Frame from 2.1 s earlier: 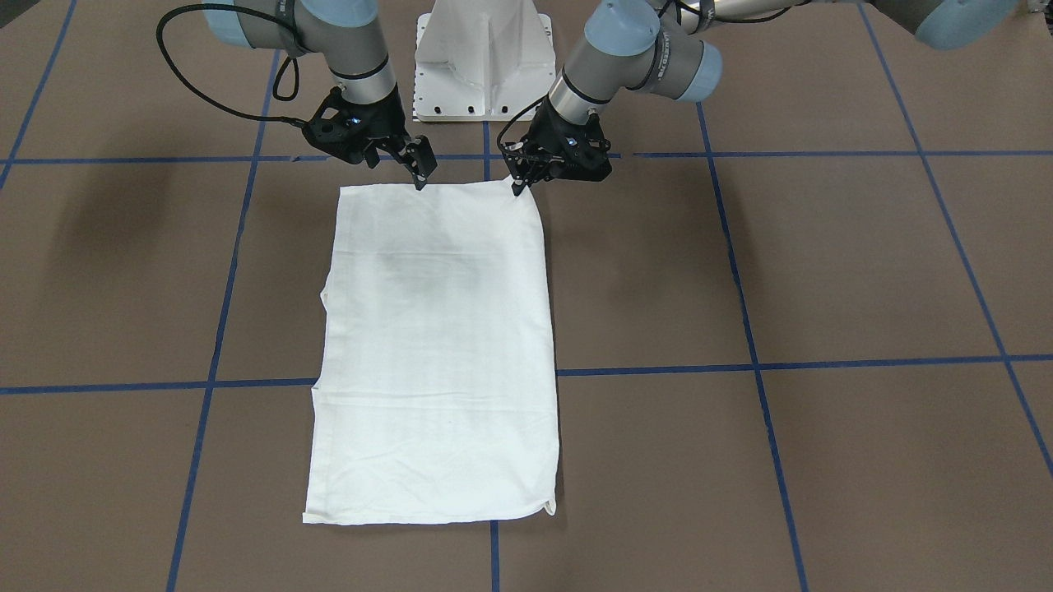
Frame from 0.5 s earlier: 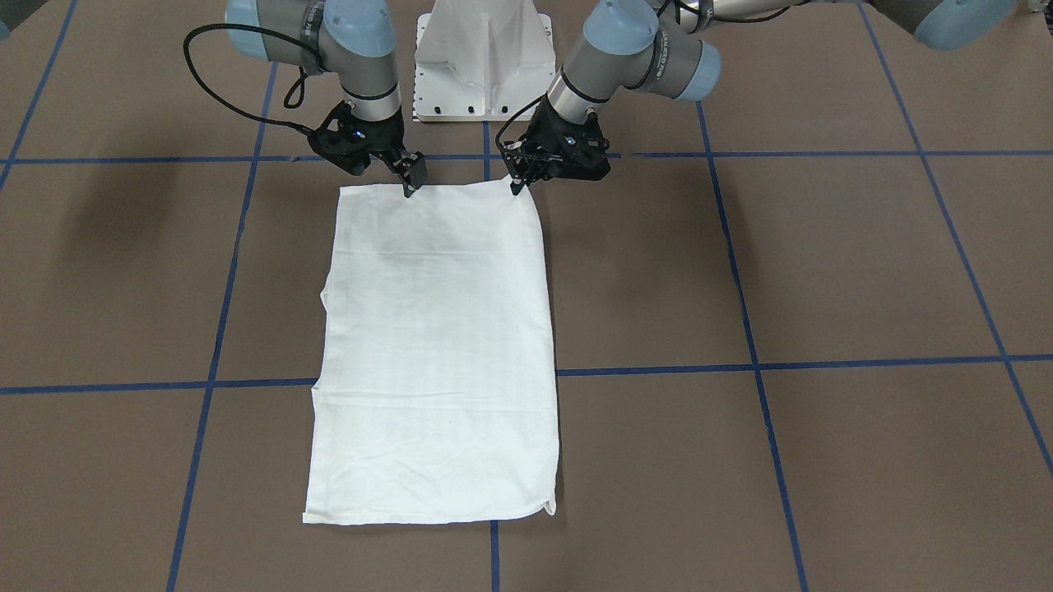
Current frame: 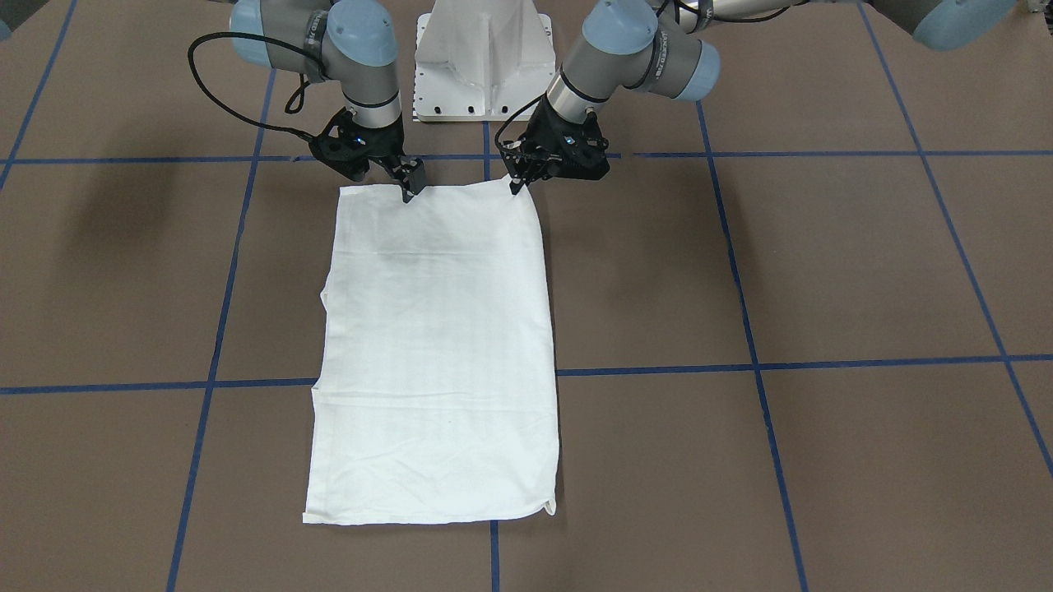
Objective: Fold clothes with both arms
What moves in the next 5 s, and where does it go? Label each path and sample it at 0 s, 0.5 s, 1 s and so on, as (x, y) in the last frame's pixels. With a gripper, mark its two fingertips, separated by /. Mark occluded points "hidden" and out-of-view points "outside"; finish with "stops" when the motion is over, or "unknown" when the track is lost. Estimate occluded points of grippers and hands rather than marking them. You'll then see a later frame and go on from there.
white cloth garment: (436, 350) (435, 349) (435, 347) (434, 345) (434, 345) (436, 335) (457, 274) (474, 236) (475, 256) (476, 276) (477, 289)
robot's left gripper: (515, 193)/(513, 193) (514, 192)/(513, 192) (514, 192)/(512, 192) (514, 191)/(512, 191) (514, 191)/(512, 191) (514, 183)/(513, 183) (522, 116)/(521, 116) (532, 64)/(530, 64) (539, 108)/(538, 108) (553, 209)/(551, 209) (560, 262)/(559, 262)
robot's right gripper: (407, 198)/(366, 173) (405, 199)/(366, 175) (404, 198)/(373, 179) (406, 194)/(382, 181) (403, 189)/(402, 189) (410, 175)/(409, 174) (425, 126)/(424, 126) (430, 88)/(429, 88) (422, 145)/(421, 144) (421, 220)/(419, 220) (418, 272)/(416, 271)

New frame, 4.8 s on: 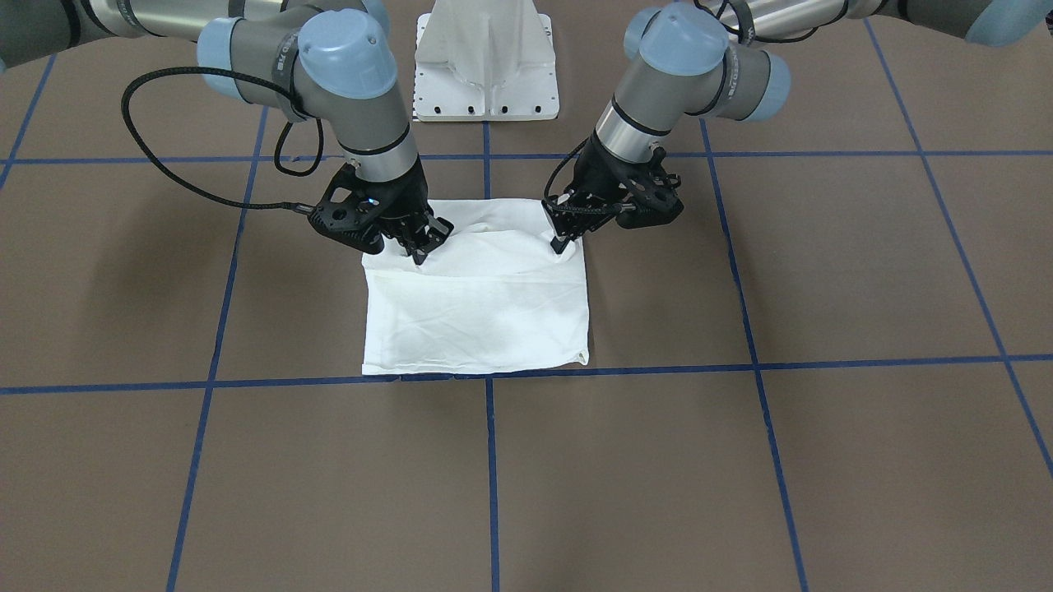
robot's left gripper: (558, 249)/(556, 249) (562, 274)/(561, 275) (560, 292)/(558, 293) (570, 293)/(548, 297) (604, 296)/(556, 305) (713, 325)/(658, 327) (886, 350)/(821, 345) outside/(1023, 329) outside outside outside
robot's right gripper: (420, 257)/(419, 256) (418, 287)/(416, 286) (427, 305)/(426, 304) (434, 322)/(412, 311) (446, 332)/(393, 308) (398, 343)/(338, 323) (240, 378)/(170, 364) outside outside outside outside

